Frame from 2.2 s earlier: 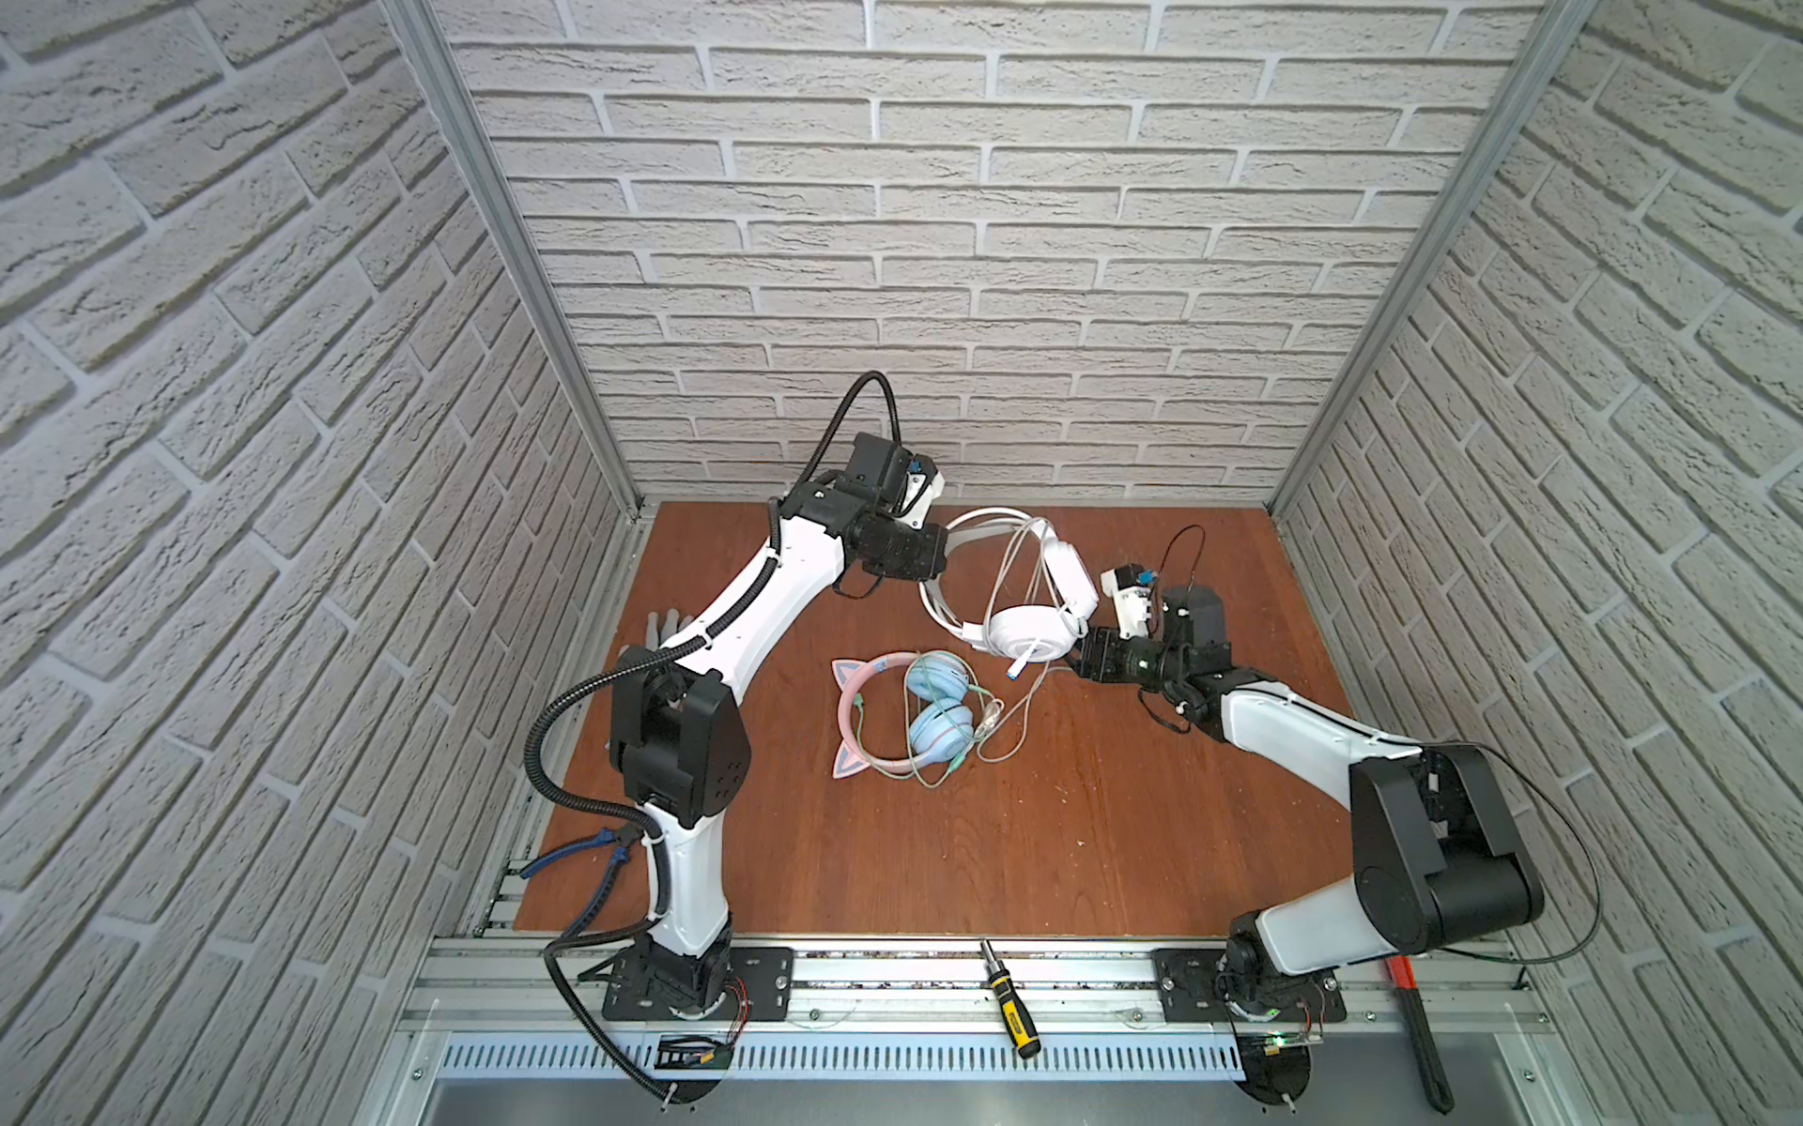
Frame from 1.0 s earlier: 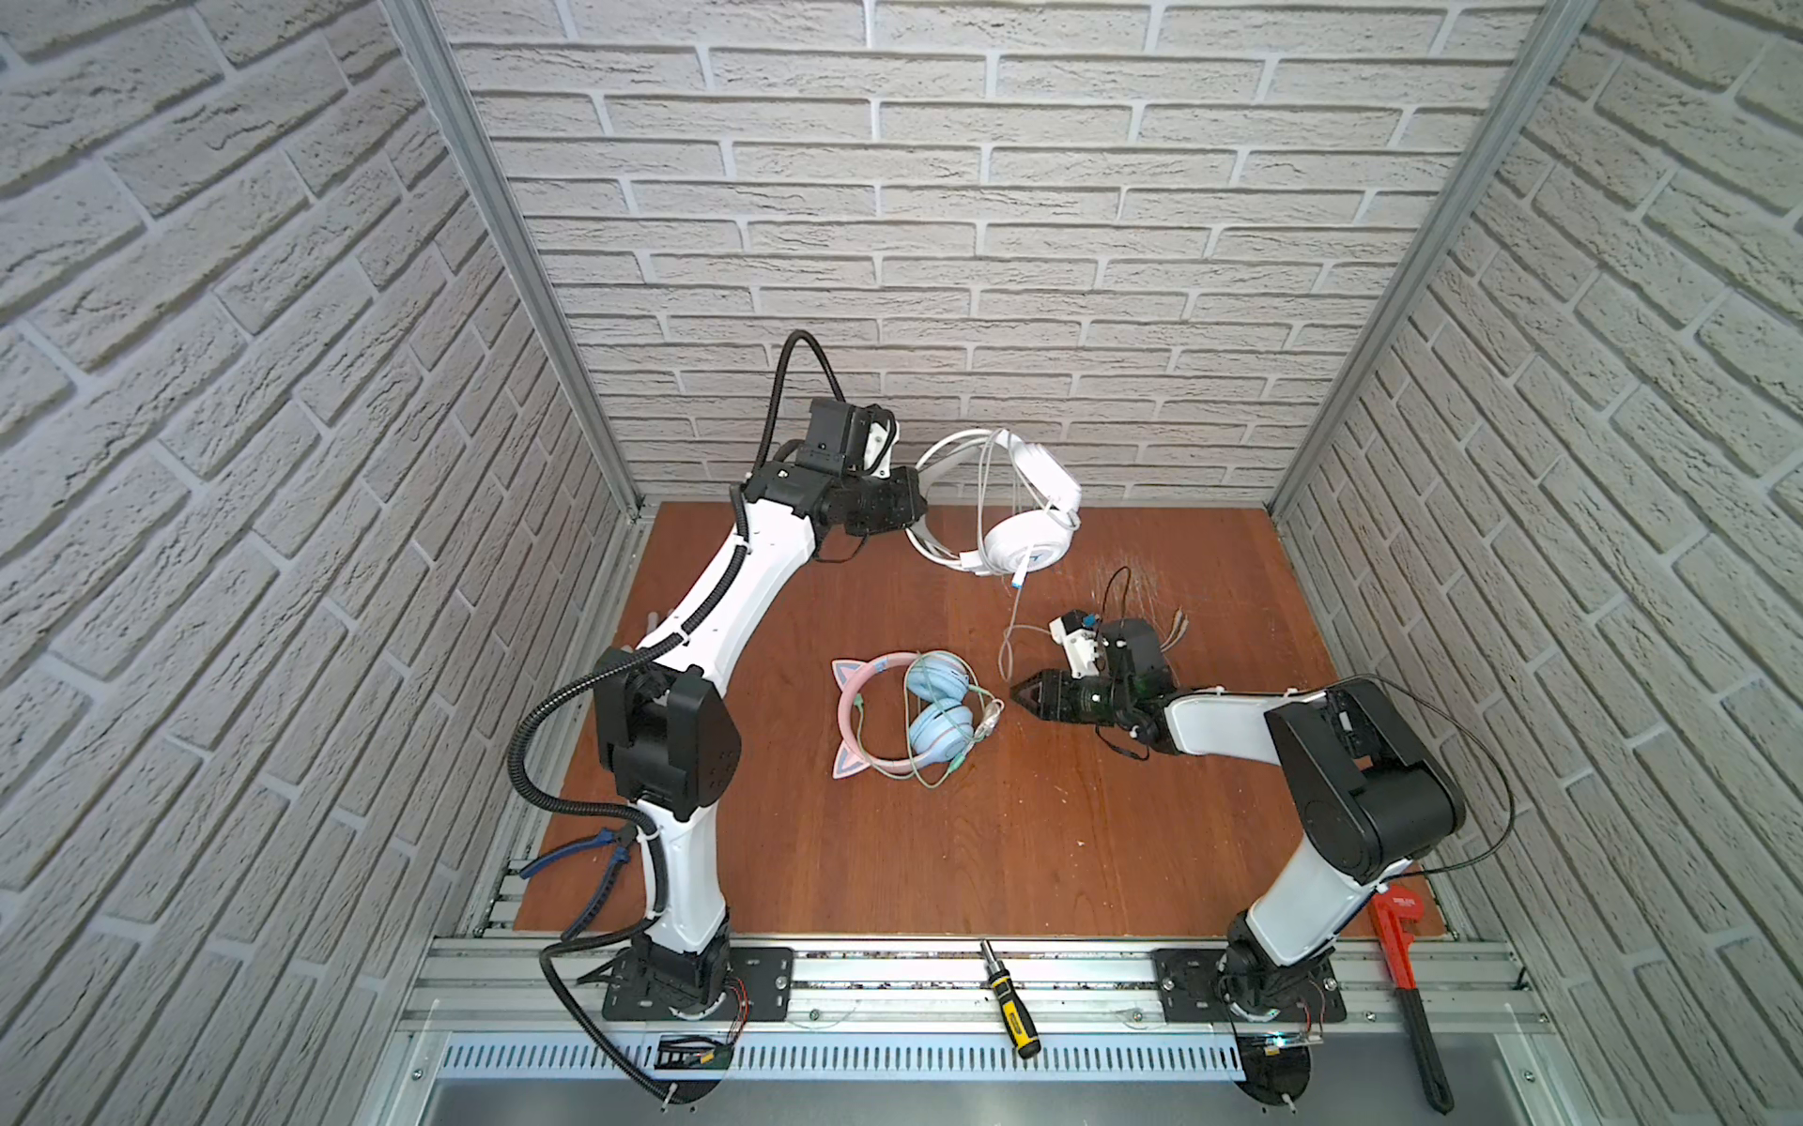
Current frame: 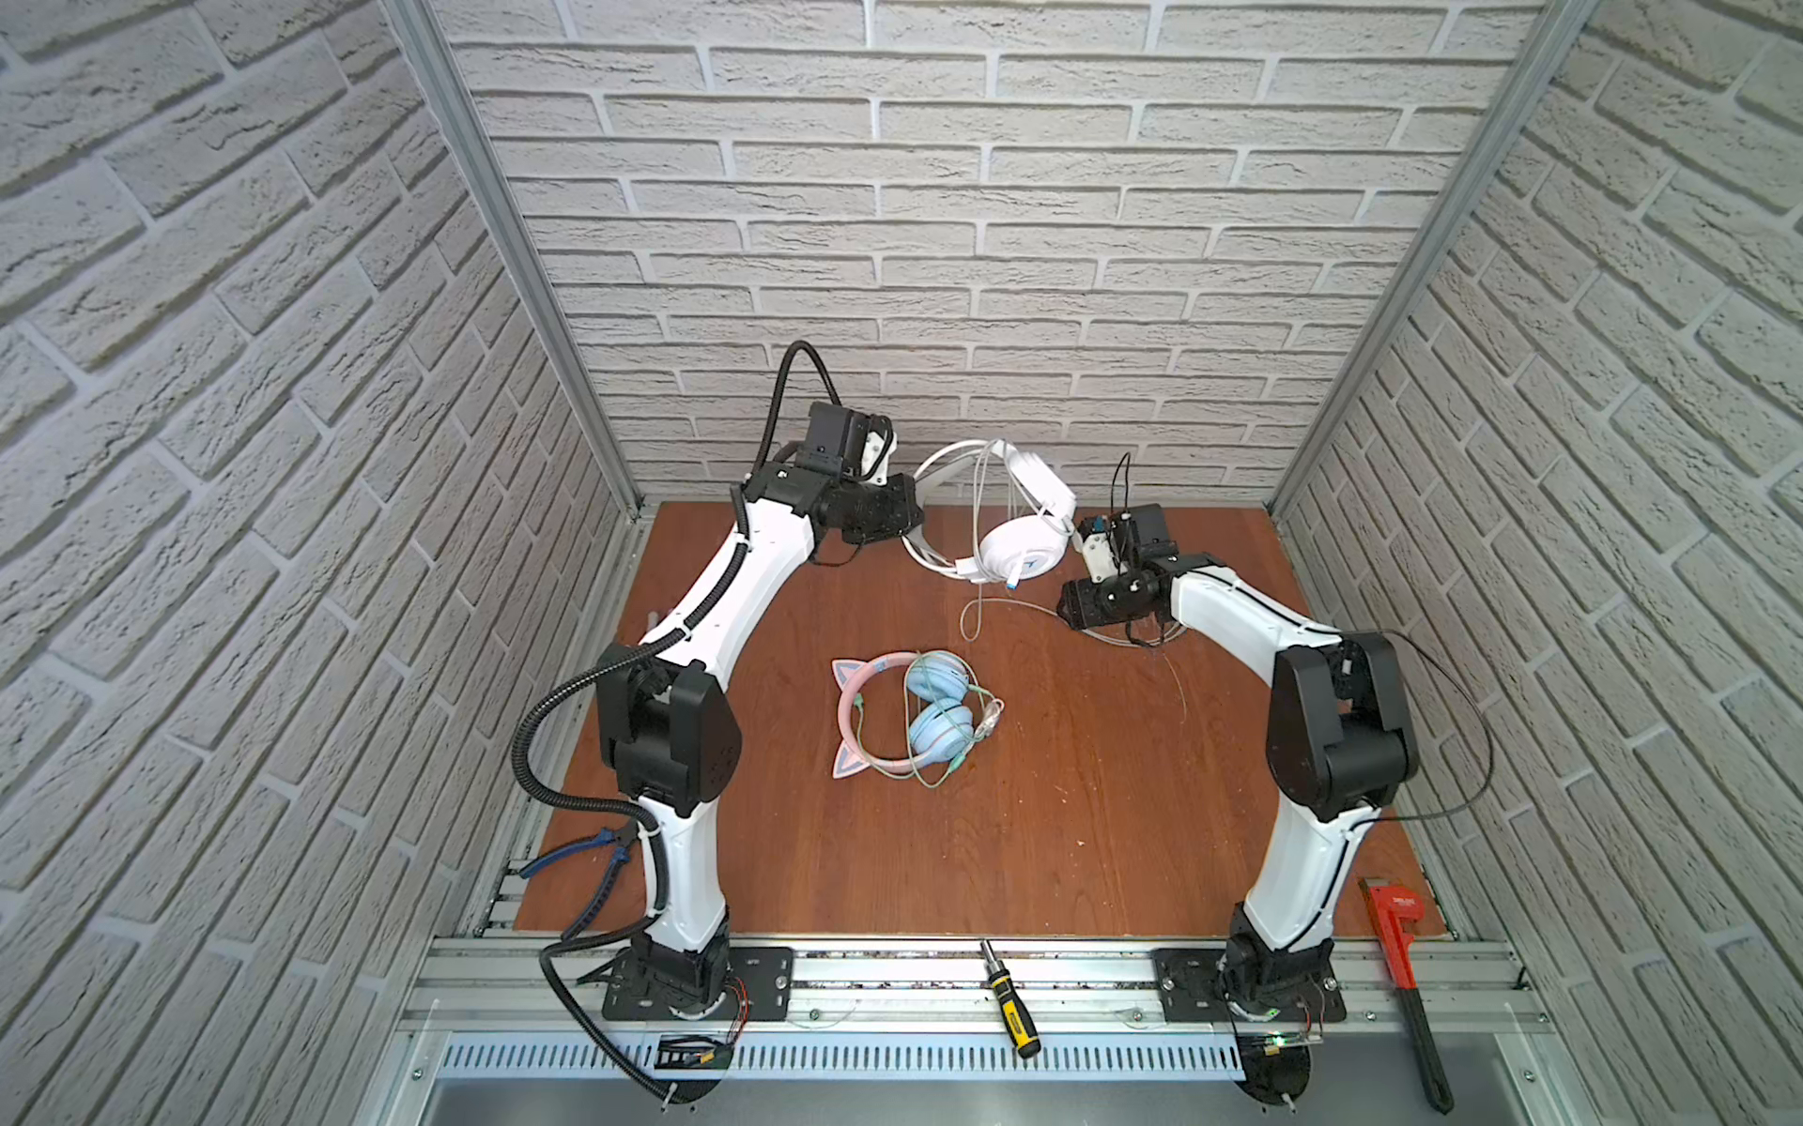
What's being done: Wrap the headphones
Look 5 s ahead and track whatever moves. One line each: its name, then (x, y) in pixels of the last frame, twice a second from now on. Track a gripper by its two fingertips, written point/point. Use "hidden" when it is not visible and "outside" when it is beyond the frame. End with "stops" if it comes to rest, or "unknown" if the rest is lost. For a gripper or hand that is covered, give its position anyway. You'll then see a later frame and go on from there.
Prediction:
white wired headphones: (989, 512) (986, 515) (986, 515) (985, 516) (979, 518) (960, 516) (976, 546) (1001, 590) (1016, 631) (1014, 639) (1009, 625)
left gripper: (910, 524)/(916, 510) (907, 526)/(913, 512) (907, 526)/(913, 512) (907, 527)/(912, 513) (902, 529)/(908, 515) (887, 529)/(895, 517) (902, 555)/(911, 543) (927, 585)/(936, 574) (945, 607)/(956, 598) (938, 611)/(949, 602) (927, 608)/(938, 597)
right gripper: (1062, 614)/(1059, 602) (1062, 639)/(1056, 628) (1059, 628)/(1054, 616) (1068, 631)/(1063, 620) (1083, 654)/(1078, 646) (1086, 659)/(1087, 651) (1076, 635)/(1078, 626) (1078, 577)/(1081, 569) (1095, 511)/(1098, 503) (1155, 524)/(1155, 512) (1124, 602)/(1124, 591)

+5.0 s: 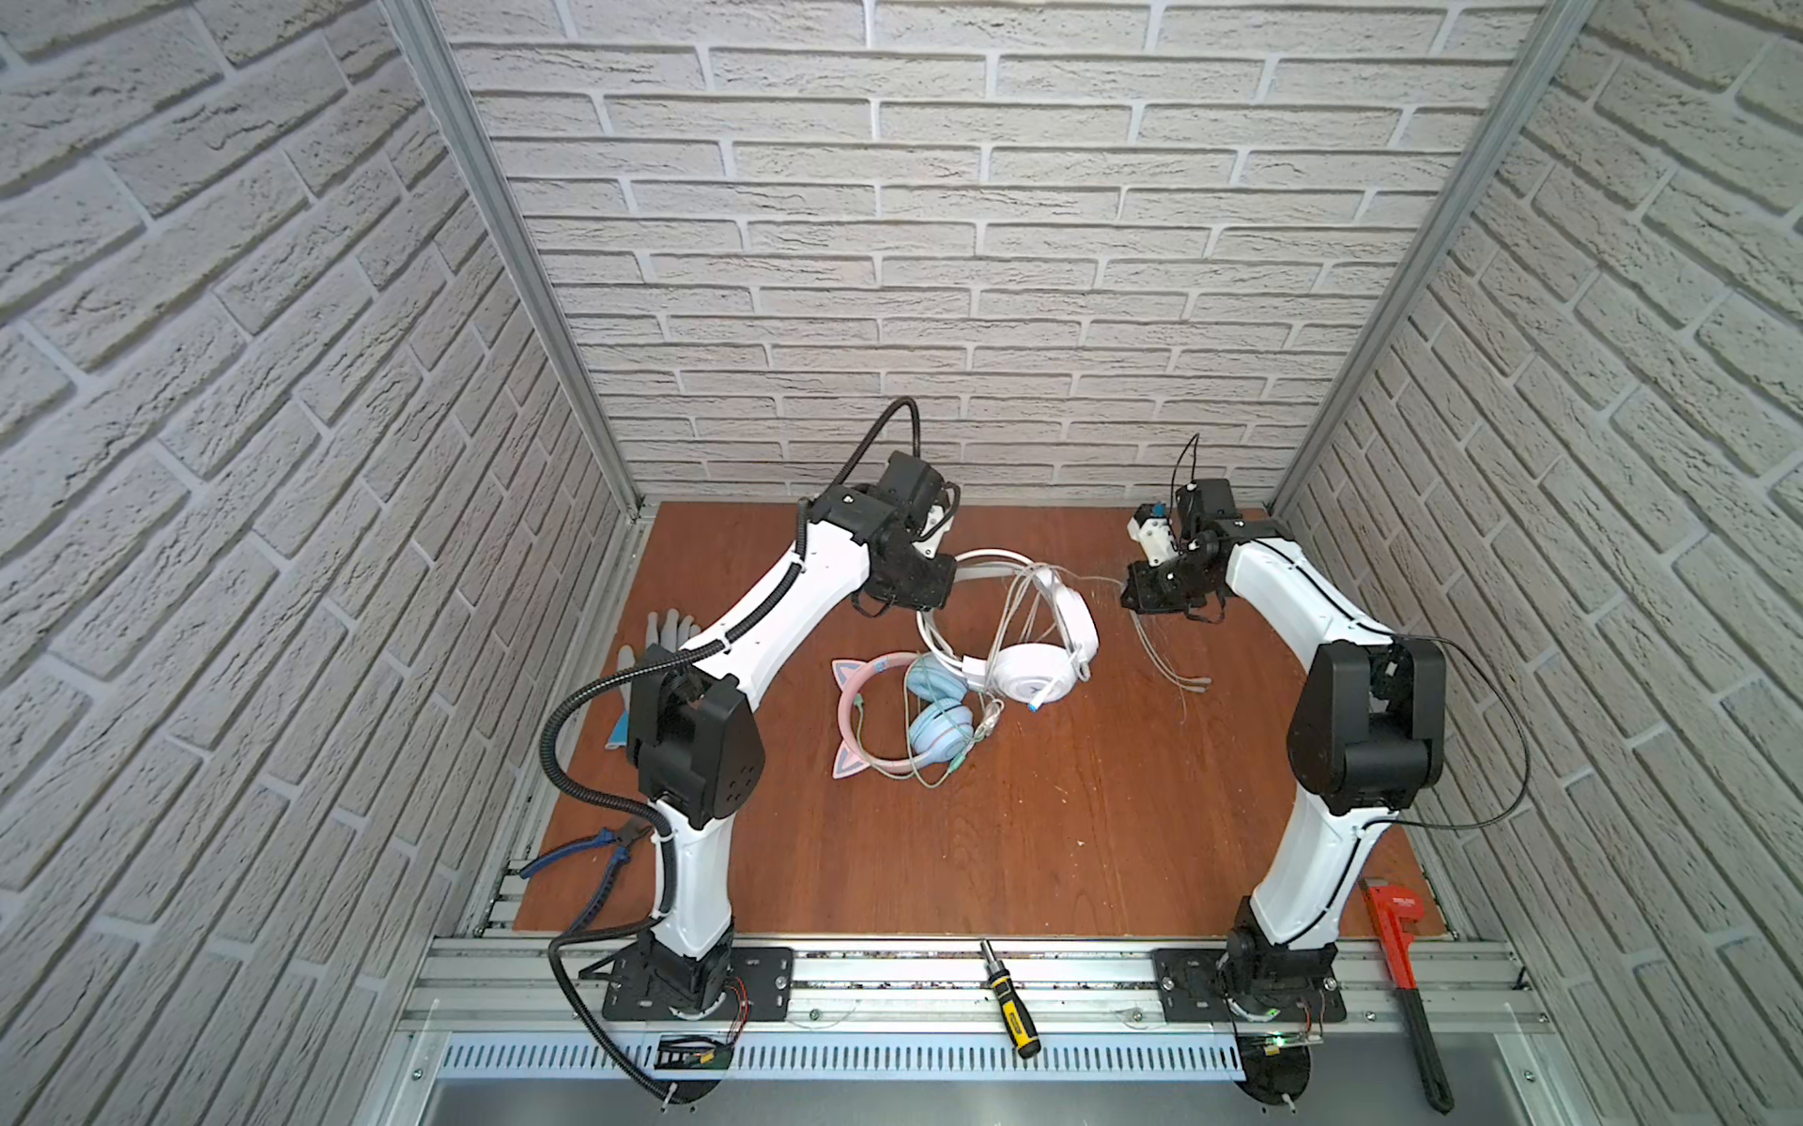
white wired headphones: (1009, 625) (1000, 611) (1004, 595) (1005, 577) (999, 575) (996, 573) (1003, 569) (1011, 573) (1012, 592) stops
right gripper: (1124, 602)/(1124, 591) (1093, 690)/(1087, 681) (1090, 716)/(1086, 707) (1100, 732)/(1095, 723) (1109, 746)/(1103, 738) (1112, 758)/(1106, 750) (1094, 764)/(1088, 757) (1067, 765)/(1061, 759) (1021, 713)/(1015, 704) (1037, 680)/(1031, 672) (1089, 724)/(1085, 715)

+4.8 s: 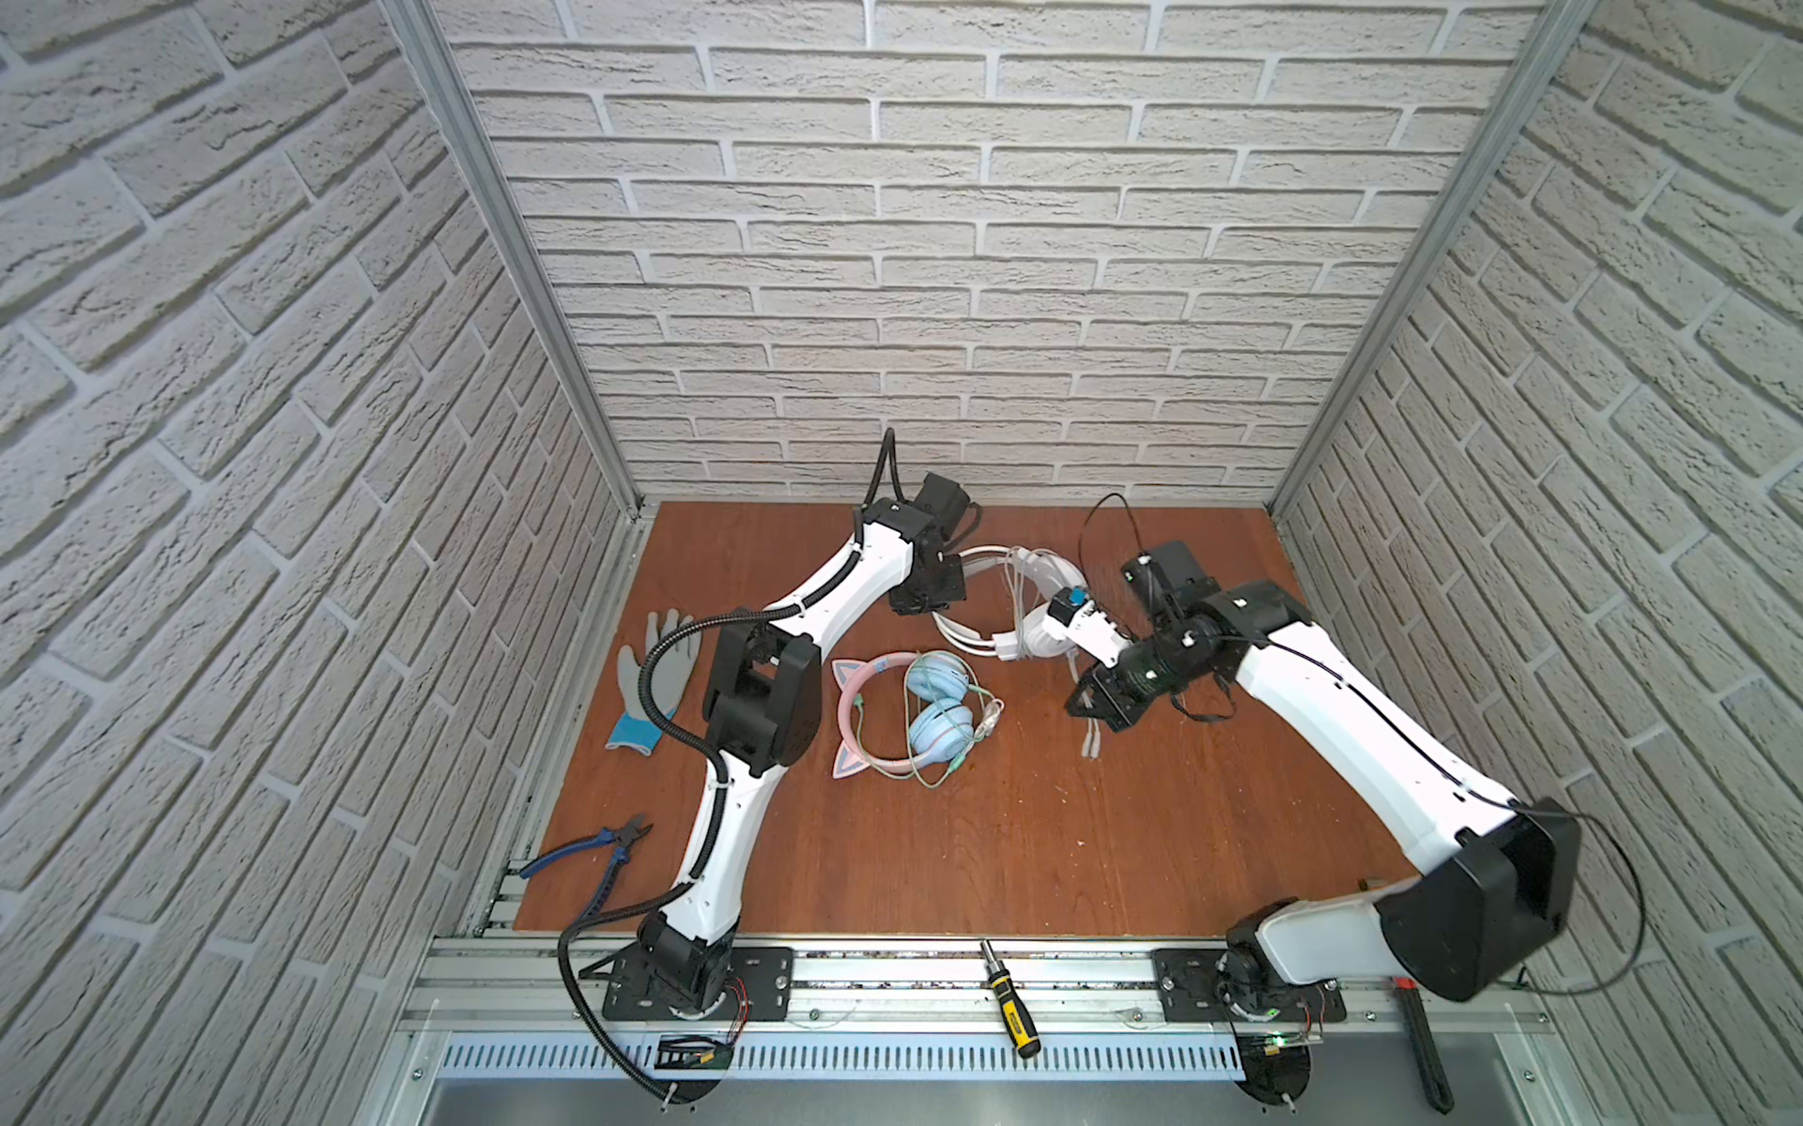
white wired headphones: (1011, 602) (997, 571) (976, 560) (961, 553) (957, 566) (949, 582) (957, 557) (963, 530) (976, 526) (995, 557) (998, 587)
left gripper: (938, 608)/(947, 597) (924, 588)/(933, 577) (903, 585)/(910, 572) (887, 584)/(893, 570) (883, 594)/(888, 580) (876, 605)/(881, 591) (893, 591)/(895, 577) (899, 572)/(902, 558) (908, 564)/(912, 550) (924, 576)/(933, 565) (925, 598)/(933, 586)
right gripper: (1076, 715)/(1071, 707) (1116, 743)/(1113, 732) (1112, 733)/(1111, 724) (1112, 722)/(1111, 713) (1129, 703)/(1126, 695) (1155, 691)/(1152, 683) (1133, 708)/(1130, 700) (1084, 723)/(1080, 714) (1038, 730)/(1032, 722) (1013, 707)/(1008, 698) (1002, 665)/(996, 656)

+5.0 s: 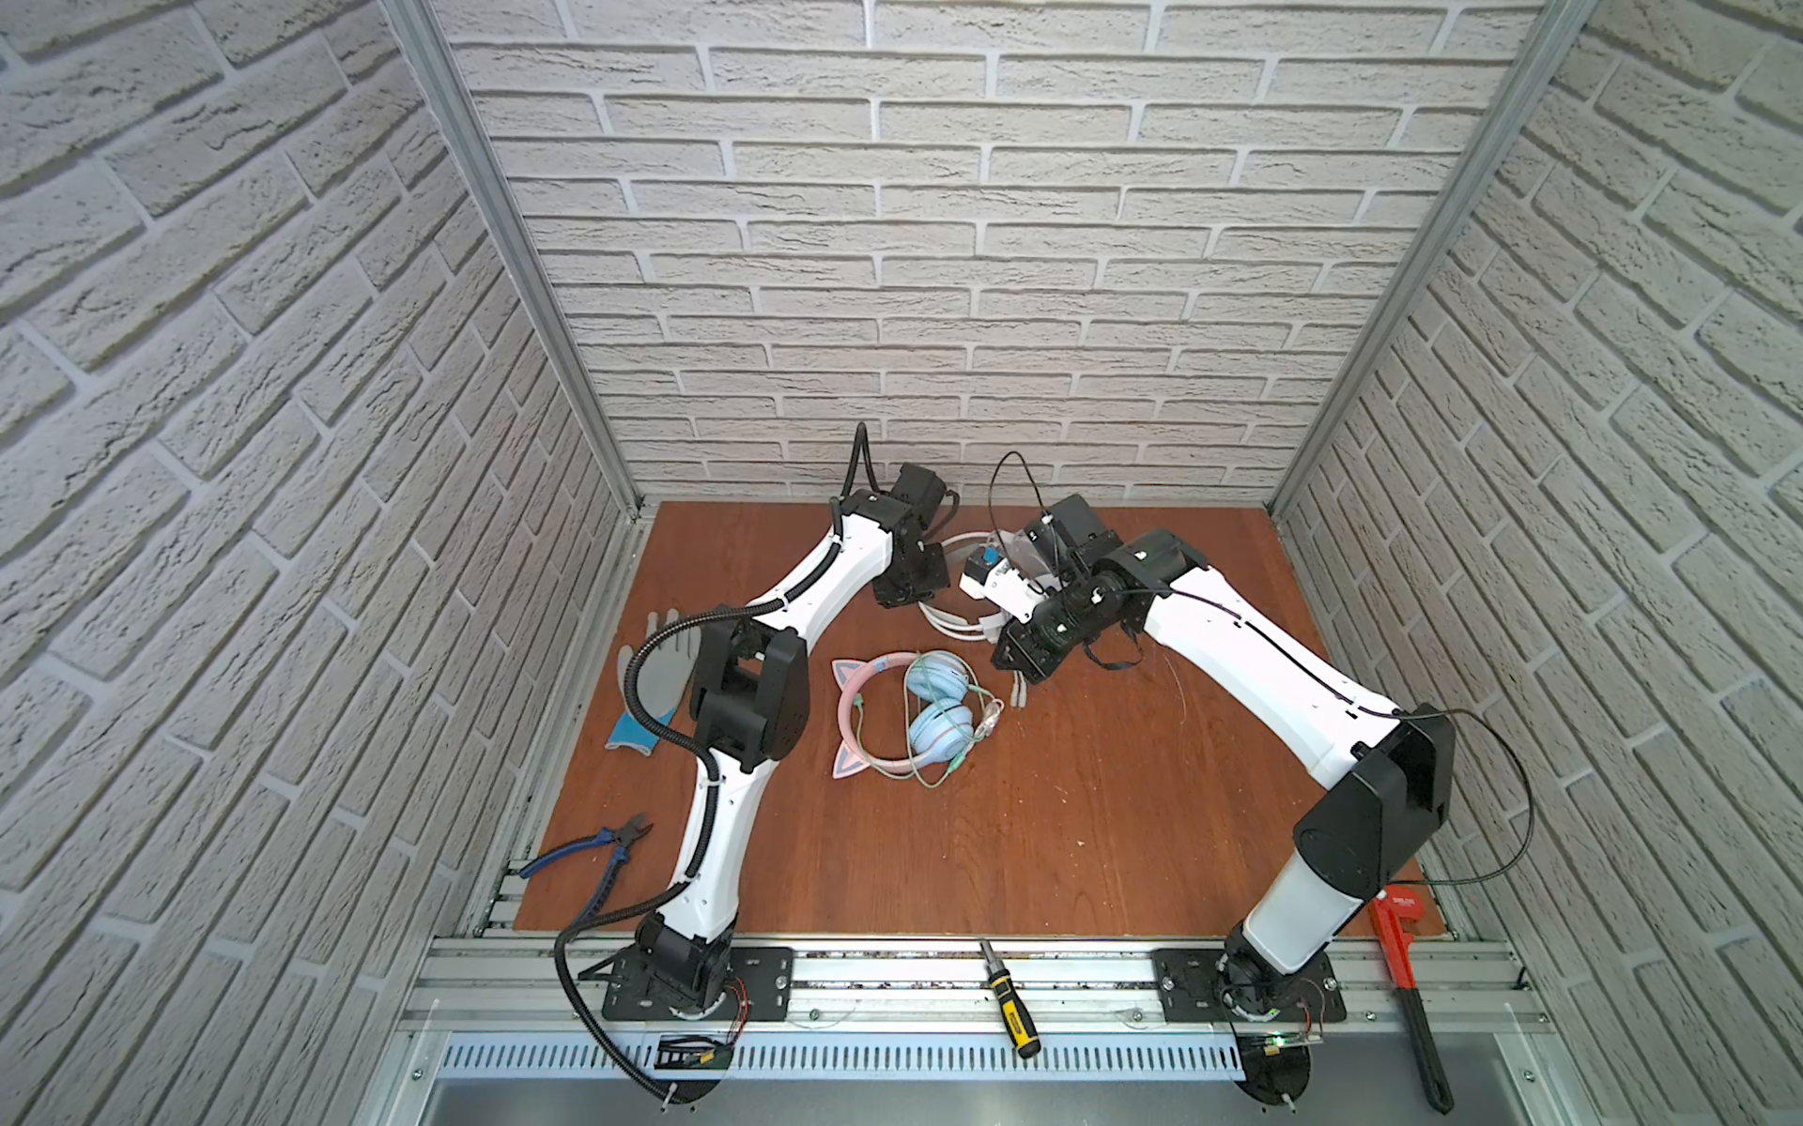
white wired headphones: (997, 586) (1011, 602) (1014, 611) (1014, 617) (1018, 628) stops
left gripper: (924, 597)/(933, 586) (938, 608)/(947, 597) (938, 608)/(949, 600) (942, 608)/(953, 600) stops
right gripper: (1000, 667)/(995, 659) (1023, 631)/(1017, 622) (1028, 616)/(1023, 608) (1032, 616)/(1027, 608) (1041, 627)/(1035, 618) (1049, 630)/(1043, 622) (1053, 619)/(1047, 610) (1055, 612)/(1051, 604) (1058, 607)/(1056, 598) (1063, 600)/(1062, 588) (1081, 627)/(1078, 612)

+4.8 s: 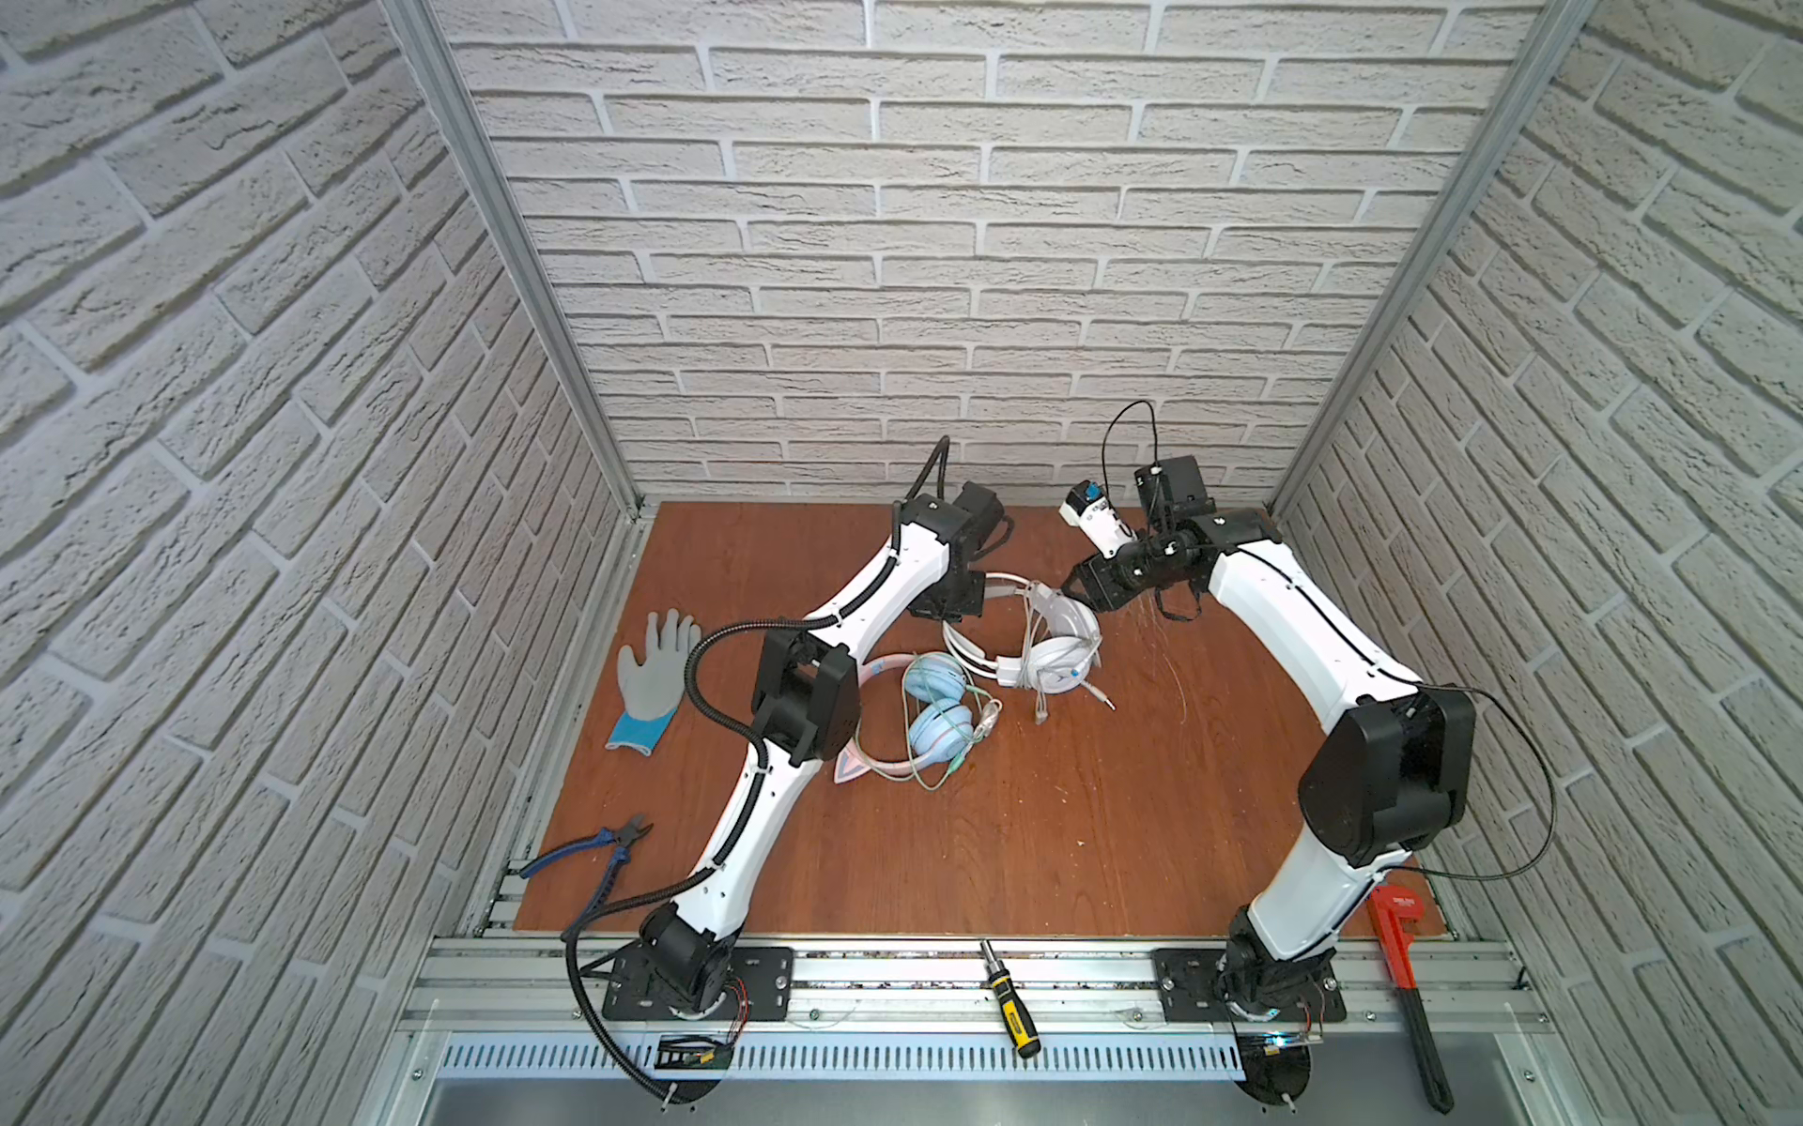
white wired headphones: (1023, 633) (1014, 631) (1020, 611) (1020, 616) (1022, 616) (1020, 614) (1007, 614) (1019, 619) (1024, 608) stops
right gripper: (1068, 597)/(1065, 583) (1096, 662)/(1093, 645) (1132, 754)/(1130, 735) (1143, 762)/(1138, 745) (1145, 776)/(1140, 768) (1115, 748)/(1109, 739) (1181, 730)/(1178, 722) (1173, 732)/(1167, 723) (1140, 733)/(1134, 724) (1088, 760)/(1083, 752) (1048, 733)/(1042, 724)

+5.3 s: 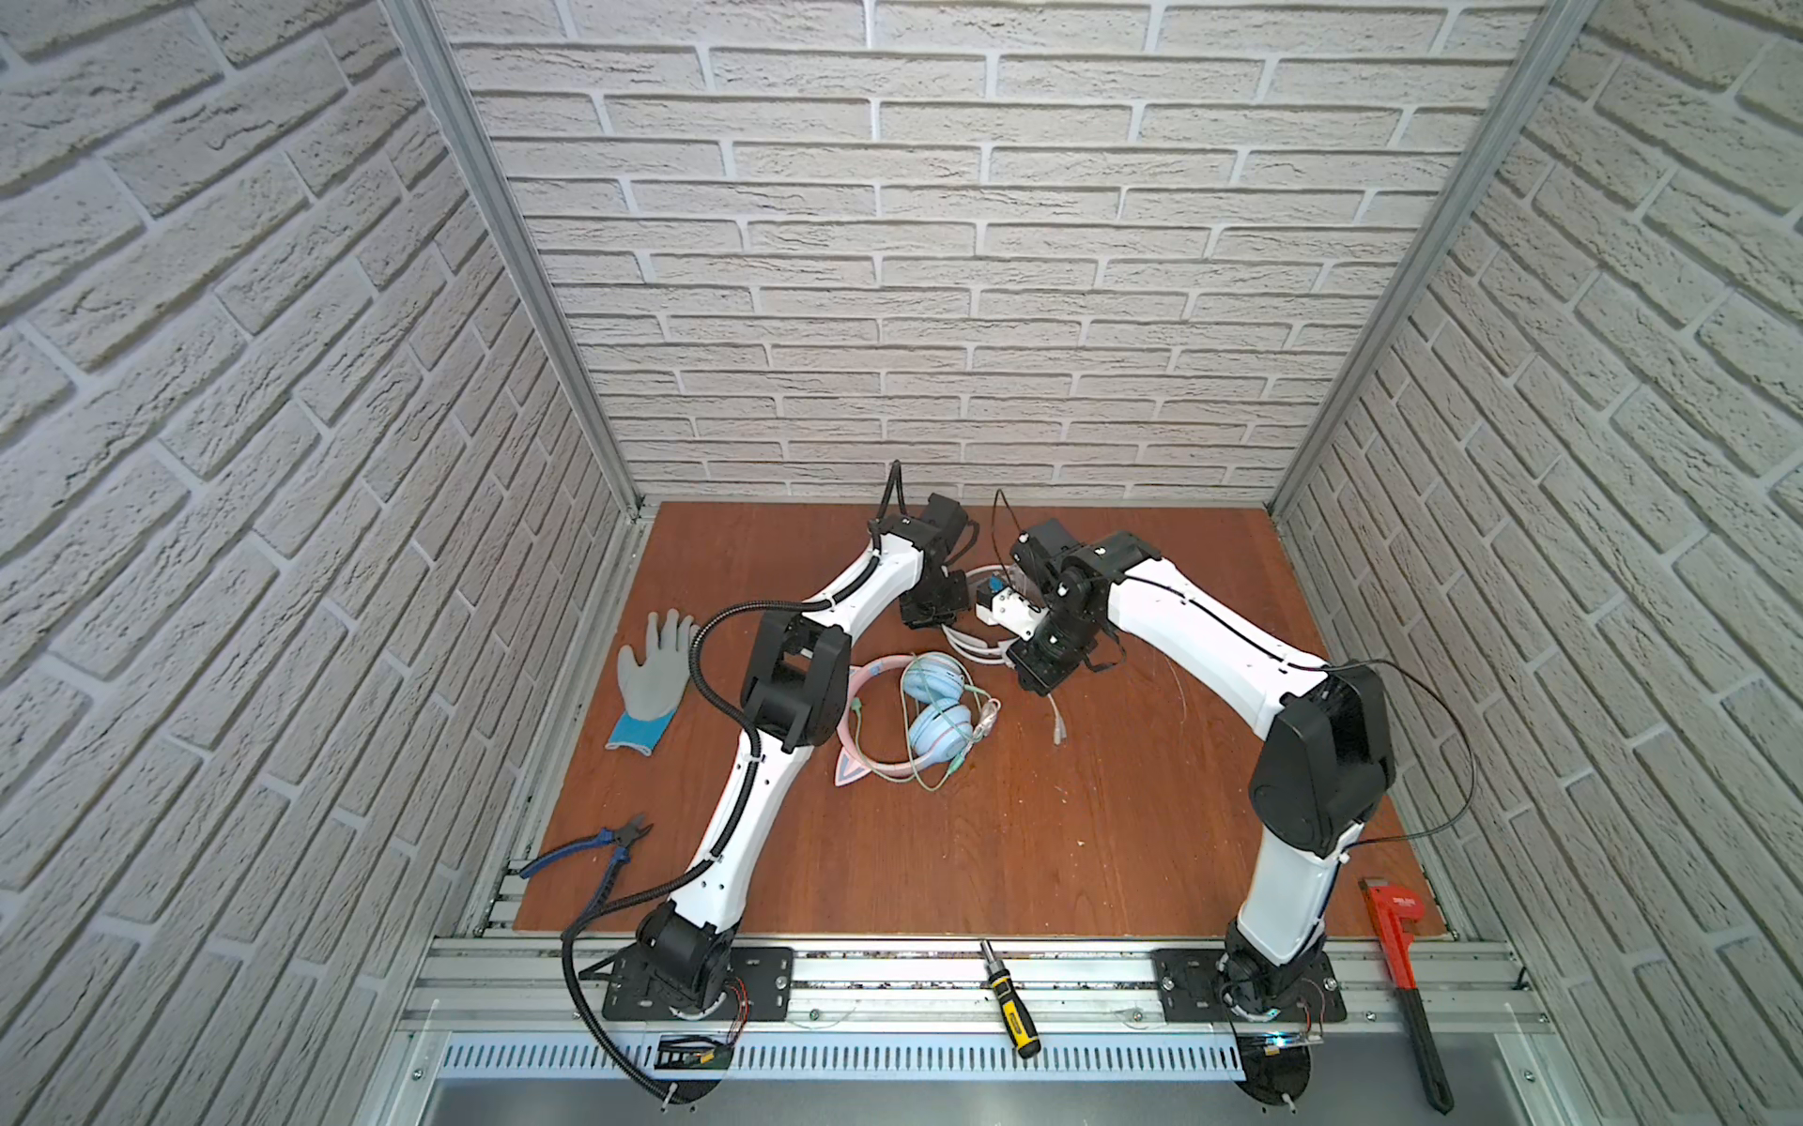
right gripper: (1031, 690)/(1025, 681) (1023, 647)/(1017, 639) (1017, 647)/(1011, 639) (1017, 635)/(1011, 627) (1022, 624)/(1016, 615) (1030, 616)/(1025, 607) (1037, 602)/(1032, 593) (1041, 584)/(1036, 575) (1055, 566)/(1049, 557) (1068, 559)/(1062, 550) (1072, 582)/(1064, 567)

